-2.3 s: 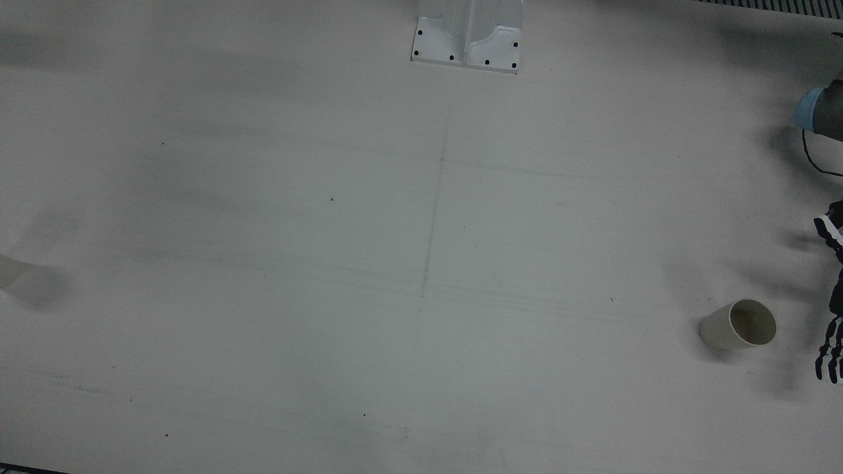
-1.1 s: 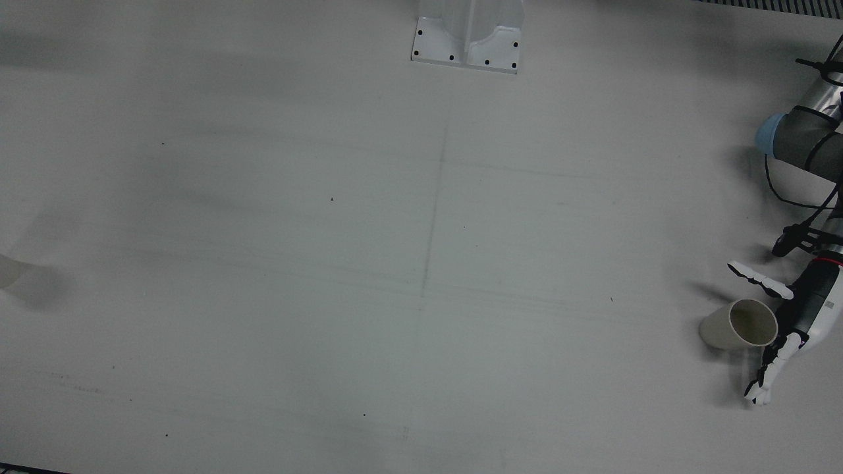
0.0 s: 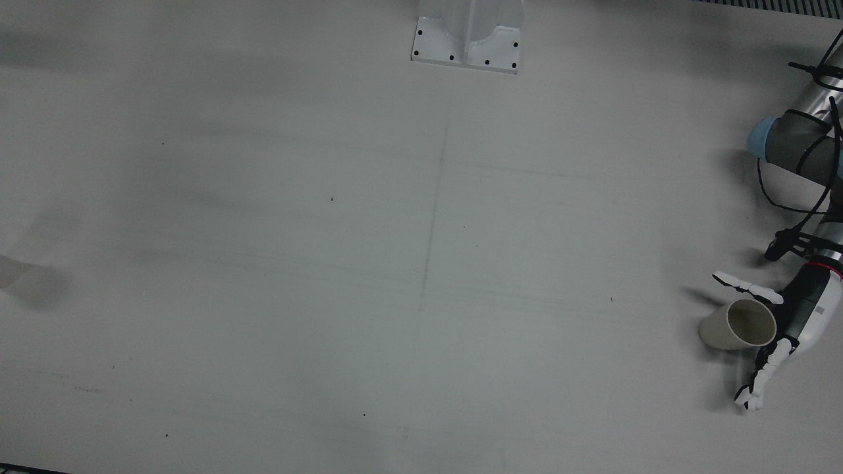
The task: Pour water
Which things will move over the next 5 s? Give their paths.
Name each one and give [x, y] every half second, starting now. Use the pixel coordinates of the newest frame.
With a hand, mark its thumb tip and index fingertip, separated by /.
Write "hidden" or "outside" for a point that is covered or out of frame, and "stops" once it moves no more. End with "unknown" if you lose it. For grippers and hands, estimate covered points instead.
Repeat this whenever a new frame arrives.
beige cup: [738, 324] [735, 324] [732, 325] [731, 326] [734, 325] [728, 317] [723, 310] [719, 305] stops
white plastic cup: [4, 271] [4, 271] [4, 271] [4, 271] [4, 271] [4, 271] [4, 271] [3, 271] [2, 269] [3, 262] [4, 247]
right robot hand: [714, 274]/[746, 399] [708, 274]/[733, 378] [703, 275]/[720, 356] [701, 285]/[713, 344] [703, 305]/[716, 344] [697, 297]/[710, 337] [690, 289]/[703, 330] stops

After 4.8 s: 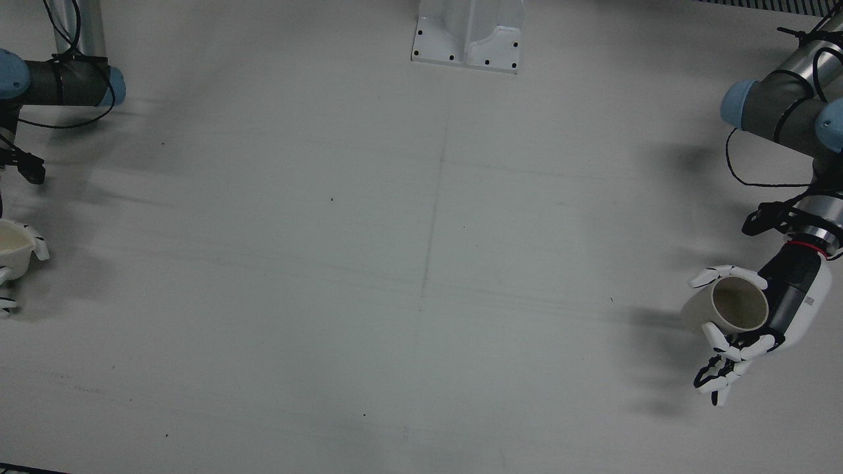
beige cup: [726, 304] [721, 301] [629, 270] [543, 241] [469, 217] [423, 197] [406, 185] [522, 239] [638, 292] [707, 306] [768, 313]
white plastic cup: [5, 250] [2, 241] hidden hidden [298, 150] [325, 139] [367, 122] hidden hidden hidden hidden
left robot hand: [45, 257]/[8, 271] [26, 254]/[3, 280] outside outside [302, 195]/[298, 216] [324, 179]/[324, 201] [358, 153]/[366, 178] outside outside outside outside
right robot hand: [692, 284]/[705, 325] [687, 278]/[701, 319] [599, 248]/[604, 284] [528, 217]/[514, 252] [475, 186]/[438, 226] [439, 164]/[390, 207] [422, 152]/[370, 195] [517, 210]/[492, 250] [613, 268]/[613, 305] [681, 285]/[688, 320] [743, 294]/[756, 328]

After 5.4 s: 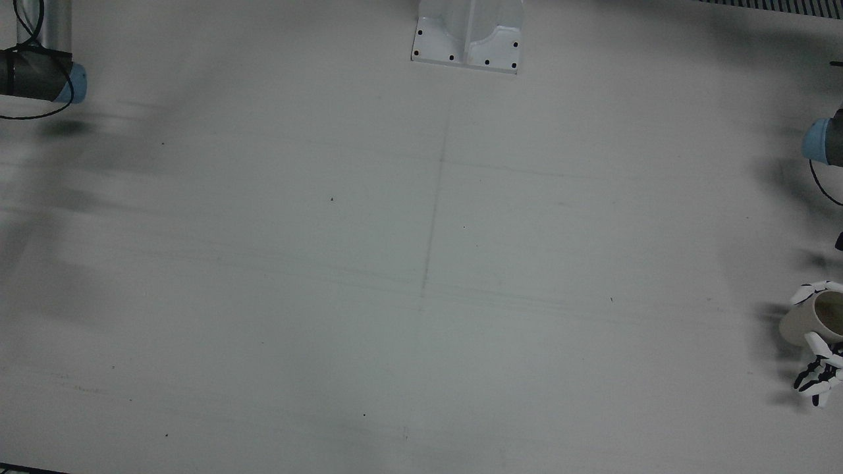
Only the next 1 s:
beige cup: [817, 319] [817, 331] [817, 338]
right robot hand: [793, 302]/[809, 334] [814, 292]/[826, 372] [826, 287]/[835, 392]

